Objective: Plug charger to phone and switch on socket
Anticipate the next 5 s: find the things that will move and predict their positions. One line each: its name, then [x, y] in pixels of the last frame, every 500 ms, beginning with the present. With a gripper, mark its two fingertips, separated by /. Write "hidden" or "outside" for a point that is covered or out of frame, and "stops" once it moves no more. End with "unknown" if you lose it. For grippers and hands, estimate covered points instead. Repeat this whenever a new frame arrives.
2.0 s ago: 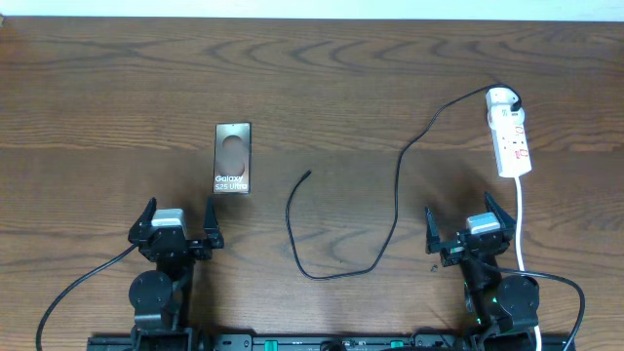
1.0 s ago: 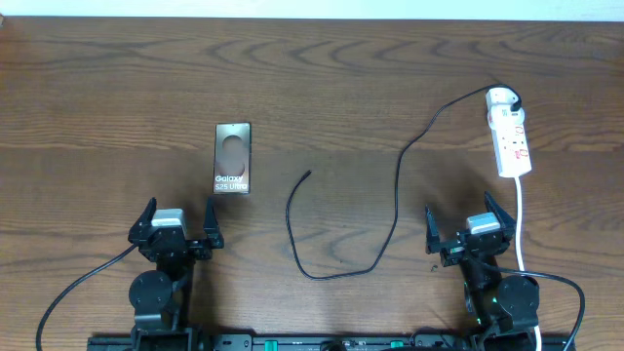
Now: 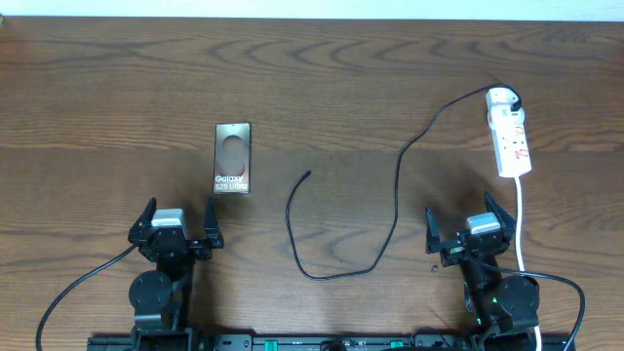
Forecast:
robot's left gripper: [156, 200]/[208, 199] [156, 194]/[208, 193] [161, 136]/[213, 139] [167, 108]/[217, 109] [176, 102]/[222, 102] [202, 136]/[243, 137] [201, 147]/[243, 145] [207, 151]/[248, 148] [213, 156]/[252, 155] [223, 155]/[254, 155] [223, 154]/[251, 154]
robot's right gripper: [429, 208]/[481, 194] [429, 211]/[481, 197] [438, 197]/[495, 179] [424, 163]/[477, 144] [411, 163]/[458, 146] stops

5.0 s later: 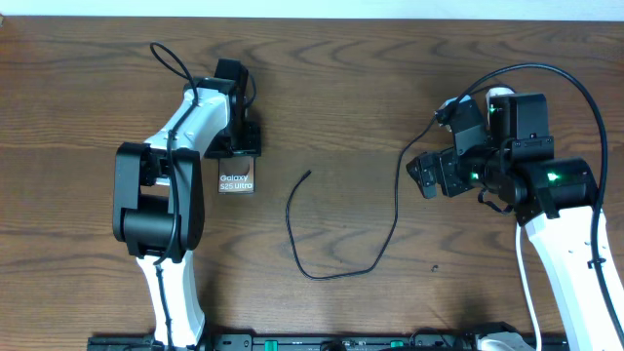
Galaxy smartphone: [237, 158] [210, 142] [189, 134] [180, 131] [192, 131] [213, 133] [240, 122] [266, 111] [261, 112] [249, 119] [246, 150]
robot's left gripper: [223, 154]/[251, 154] [187, 127]/[218, 118] [155, 125]/[185, 106] [156, 125]/[185, 105] [157, 132]/[187, 112] [192, 132]/[215, 107] [234, 130]/[246, 96] [260, 125]/[261, 84] [254, 128]/[256, 88] [231, 133]/[236, 96] [236, 123]/[239, 102]
robot's right gripper: [410, 167]/[456, 150] [394, 142]/[429, 142] [324, 147]/[348, 159] [295, 170]/[315, 186] [298, 175]/[319, 192] [333, 124]/[360, 142] [332, 126]/[359, 141] [341, 130]/[369, 144] [329, 121]/[357, 128] [291, 116]/[317, 108] [269, 119]/[294, 109]

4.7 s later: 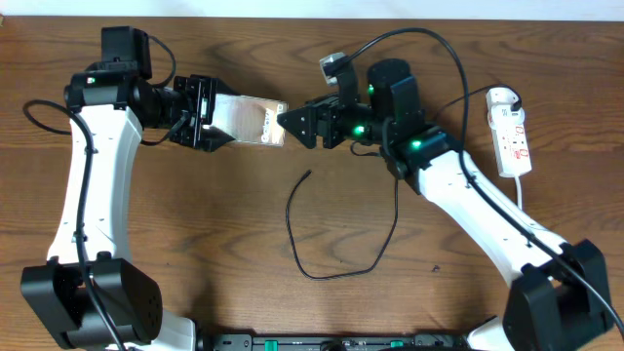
Galaxy smartphone: [247, 119] [246, 177] [246, 231] stops
robot's left gripper: [232, 133]/[237, 95] [229, 130]/[233, 109] [215, 133]/[220, 112] [165, 135]/[178, 114] [135, 127]/[180, 102] stops
robot's right gripper: [278, 120]/[303, 109] [281, 110]/[307, 103] [285, 108]/[311, 101] [320, 119]/[351, 116] [377, 130]/[422, 125] [388, 141]/[436, 135] [398, 145]/[447, 138] [445, 155]/[500, 147] [439, 205]/[491, 194] stops

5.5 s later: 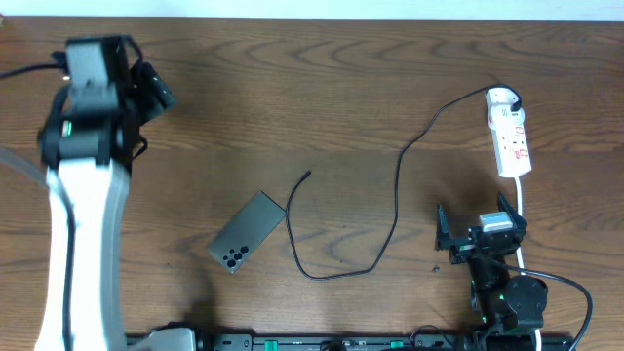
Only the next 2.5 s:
robot's left gripper: [97, 110]/[147, 81] [108, 160]/[159, 137] [124, 208]/[175, 191] [128, 213]/[178, 197] stops

